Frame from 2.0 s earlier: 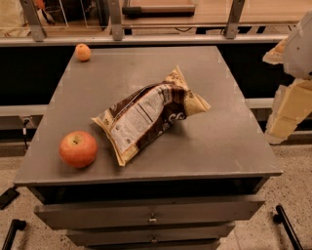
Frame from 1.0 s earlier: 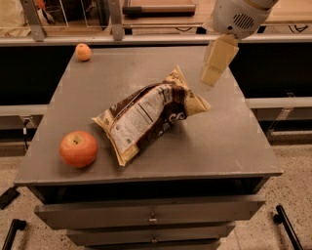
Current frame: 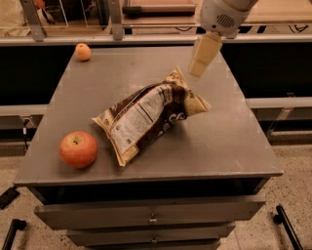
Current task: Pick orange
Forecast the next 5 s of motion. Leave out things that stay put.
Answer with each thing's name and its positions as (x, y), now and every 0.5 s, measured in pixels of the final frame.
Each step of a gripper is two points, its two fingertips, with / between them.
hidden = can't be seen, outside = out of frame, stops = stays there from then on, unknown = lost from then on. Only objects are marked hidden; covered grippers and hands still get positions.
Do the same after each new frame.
brown chip bag: (147, 114) (147, 114) (147, 114) (147, 114) (147, 114) (147, 114) (147, 114) (147, 114) (148, 115) (144, 117) (140, 118)
robot gripper: (193, 78)/(200, 26) (168, 57)/(179, 22) (142, 48)/(155, 23) (123, 46)/(137, 27) (118, 45)/(133, 28) (113, 44)/(128, 29) (101, 44)/(116, 32) (89, 48)/(101, 37) (83, 50)/(95, 38) (80, 55)/(91, 43) (78, 57)/(89, 44)

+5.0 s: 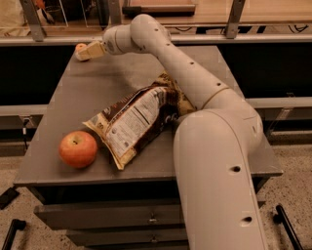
brown chip bag: (140, 118) (139, 119) (135, 119) (130, 120) (128, 120) (127, 120) (125, 120) (121, 121) (119, 122) stops
red apple: (78, 149) (78, 149) (78, 150) (76, 151) (75, 152) (74, 153) (73, 154) (69, 157) (67, 158) stops
robot gripper: (78, 57)/(89, 44) (76, 57)/(87, 44) (74, 57)/(85, 44) (71, 57)/(83, 44) (71, 58)/(82, 44) (70, 59)/(82, 46) (70, 61)/(81, 46) (69, 62)/(80, 47) (69, 62)/(80, 47) (77, 57)/(83, 47) (82, 51)/(86, 42)

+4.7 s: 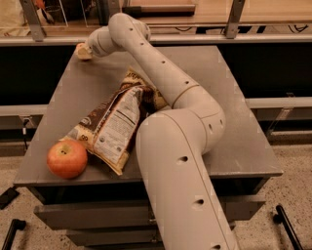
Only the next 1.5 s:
small orange: (83, 52) (86, 44) (89, 37) (91, 32)
robot gripper: (80, 56)/(84, 47) (82, 48)/(87, 39) (85, 41)/(90, 32) (87, 36)/(92, 27)

